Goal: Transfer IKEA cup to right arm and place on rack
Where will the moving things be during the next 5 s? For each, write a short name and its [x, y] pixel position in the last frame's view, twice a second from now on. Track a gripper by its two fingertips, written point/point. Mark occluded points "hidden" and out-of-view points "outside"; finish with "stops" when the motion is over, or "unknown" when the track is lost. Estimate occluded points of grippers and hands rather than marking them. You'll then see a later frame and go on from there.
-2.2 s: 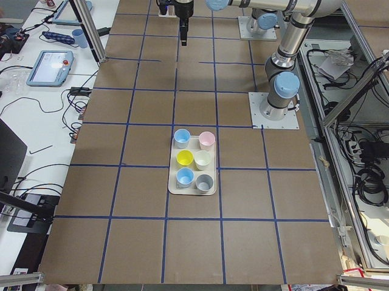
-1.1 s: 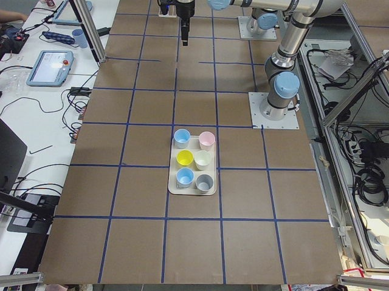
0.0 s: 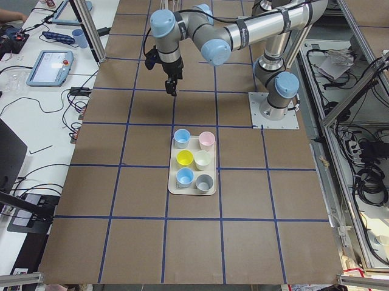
light blue cup: [182, 138] [182, 138] [182, 138] [182, 138] [182, 138] [182, 138] [181, 136] [180, 132] [179, 129] hidden hidden
robot's left gripper: [175, 96]/[180, 81] [169, 132]/[178, 117] [168, 148]/[179, 133] [169, 151]/[179, 137] [171, 152]/[180, 138] [173, 152]/[181, 139] [175, 149]/[180, 141] [177, 145]/[178, 144] [174, 129]/[175, 128] [174, 92]/[174, 92] [175, 50]/[175, 49]

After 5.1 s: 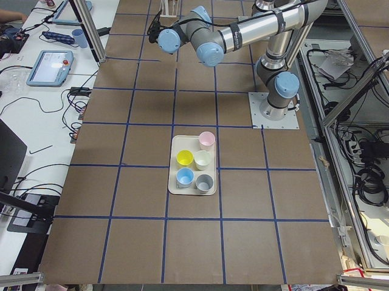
robot's left gripper: [176, 40]/[176, 39] [178, 10]/[178, 10] outside outside outside stops

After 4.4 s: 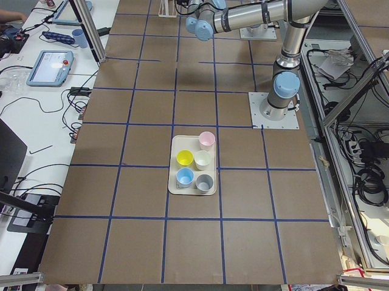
robot's left gripper: outside outside outside outside outside [193, 4]/outside [193, 31]/[197, 19] [183, 61]/[189, 48] [175, 60]/[181, 48] [179, 47]/[183, 36] [180, 46]/[182, 34]

